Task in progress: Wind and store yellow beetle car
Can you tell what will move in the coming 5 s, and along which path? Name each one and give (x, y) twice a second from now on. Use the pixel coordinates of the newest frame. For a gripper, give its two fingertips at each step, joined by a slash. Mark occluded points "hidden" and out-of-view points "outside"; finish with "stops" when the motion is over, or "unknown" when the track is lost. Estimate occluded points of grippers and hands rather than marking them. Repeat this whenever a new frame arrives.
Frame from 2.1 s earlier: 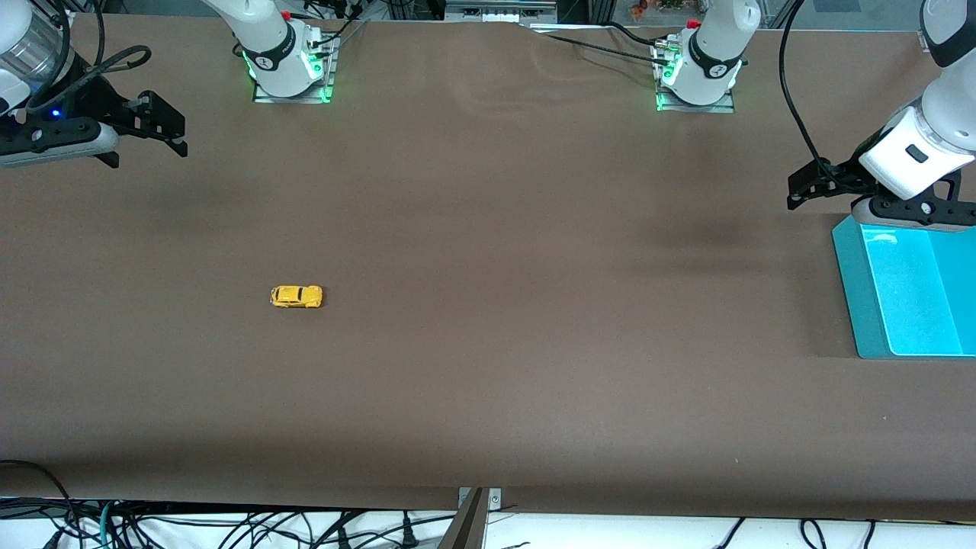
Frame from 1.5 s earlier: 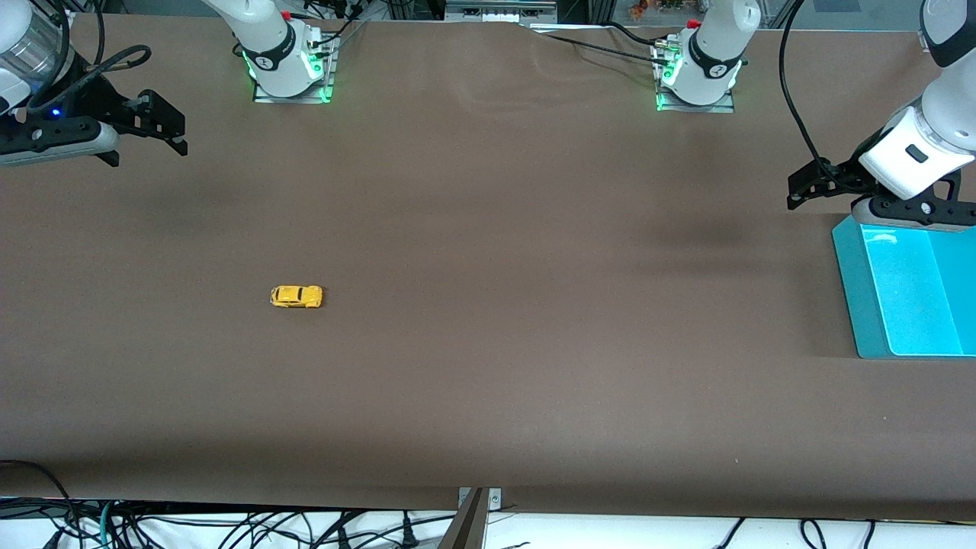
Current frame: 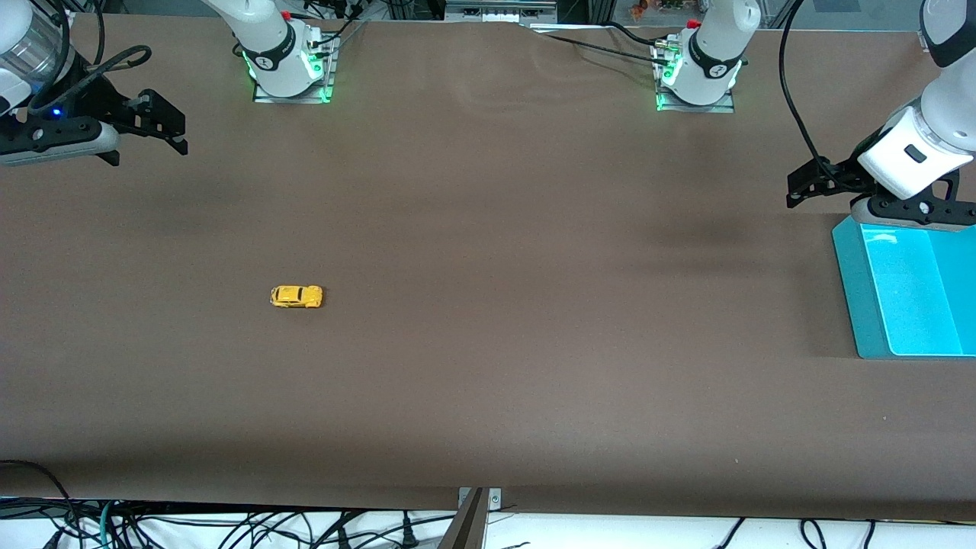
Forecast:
robot's right gripper: (120, 160)/(182, 149) (124, 159)/(185, 148) (125, 158)/(186, 147) (125, 158)/(186, 147) (156, 165)/(214, 152) (236, 229)/(271, 192) (281, 282)/(293, 241) (286, 302)/(293, 264) (291, 311)/(297, 275) (296, 304)/(299, 286) (289, 305)/(291, 287)

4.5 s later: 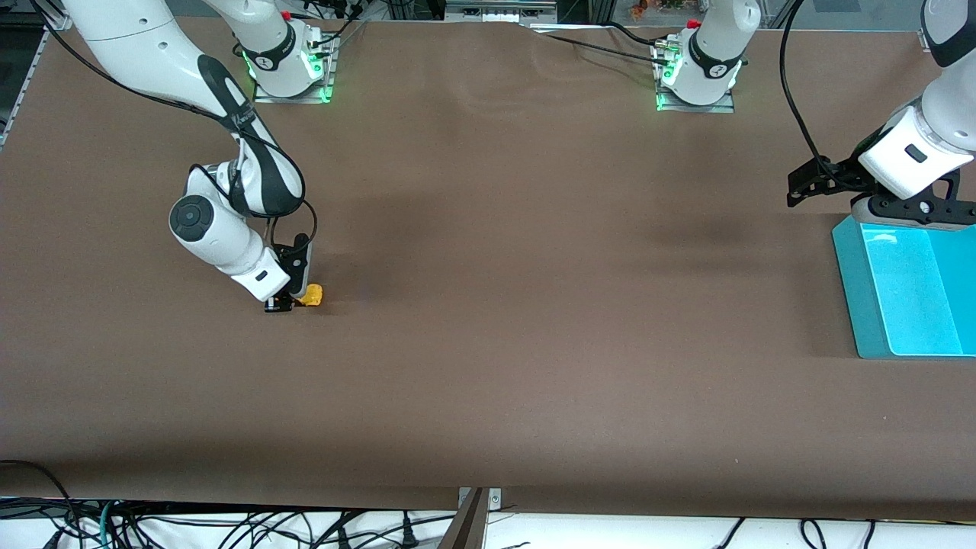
yellow beetle toy car: (297, 296) (284, 296) (270, 295) (256, 293) (241, 291) (295, 286) (431, 278) (586, 269) (729, 259) (801, 253) (811, 253)
robot's left gripper: (792, 200)/(849, 206) (792, 200)/(850, 206) (792, 200)/(850, 206) (793, 200)/(851, 206) (793, 200)/(851, 206) (793, 200)/(851, 206) (793, 200)/(851, 206) (793, 200)/(851, 206) (792, 198)/(850, 203) (780, 191)/(836, 206) (817, 193)/(866, 223)
robot's right gripper: (296, 304)/(299, 286) (287, 305)/(289, 287) (264, 306)/(265, 288) (228, 307)/(230, 289) (218, 306)/(220, 287) (220, 310)/(221, 270) (148, 283)/(167, 235) (123, 224)/(176, 187) (77, 174)/(141, 157) (60, 170)/(123, 156) (68, 164)/(129, 149)

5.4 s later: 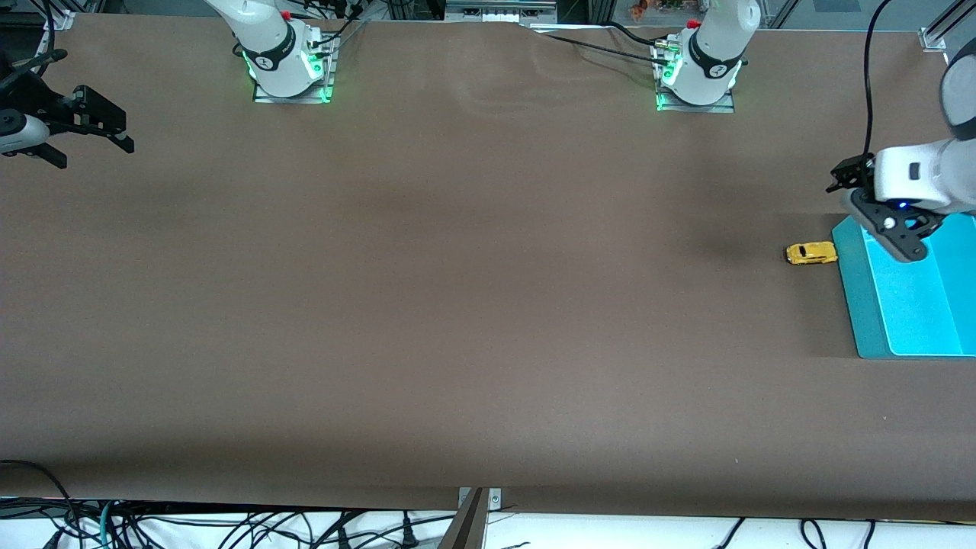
yellow beetle toy car: (811, 253) (811, 253) (811, 253) (811, 253) (811, 253) (810, 255) (810, 255) (879, 259) (897, 265) (908, 272) (895, 281)
robot's left gripper: (833, 189)/(871, 228) (818, 218)/(842, 258) (822, 229)/(836, 268) (815, 231)/(824, 269) (809, 235)/(816, 270) (807, 246)/(810, 265) (810, 244)/(811, 266) (875, 247)/(879, 271) (918, 241)/(921, 263) (906, 262)/(909, 283) (908, 263)/(909, 296)

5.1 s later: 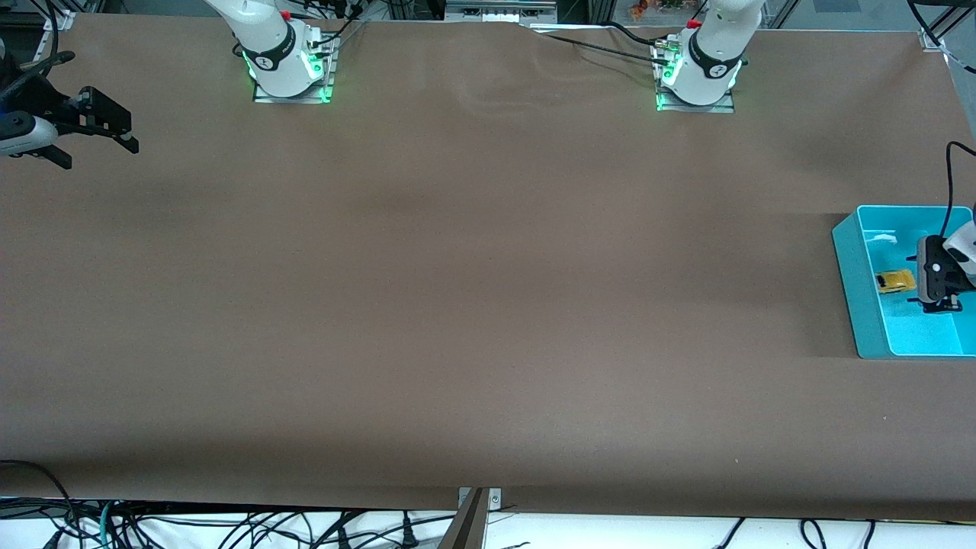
robot's left gripper: (911, 262)/(912, 298) (958, 249)/(964, 295) (943, 241)/(956, 294) (873, 239)/(899, 290) (807, 209)/(855, 240) (780, 194)/(834, 211) (788, 191)/(843, 205) (802, 202)/(860, 209) stops
robot's right gripper: (73, 163)/(134, 149) (73, 163)/(135, 149) (83, 186)/(146, 171) (91, 194)/(153, 178) (89, 187)/(152, 171) (89, 180)/(151, 164) (89, 177)/(152, 161) (87, 175)/(149, 160) (79, 174)/(143, 158) (66, 172)/(133, 156) (79, 177)/(144, 160)

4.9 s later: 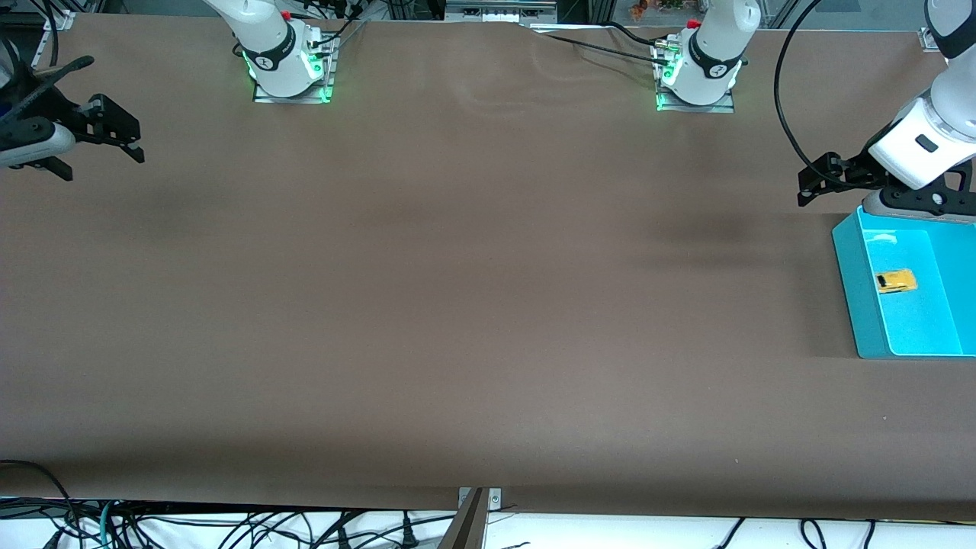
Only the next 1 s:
robot's right gripper: (74, 175)/(139, 158) (90, 182)/(150, 172) (92, 183)/(152, 174)

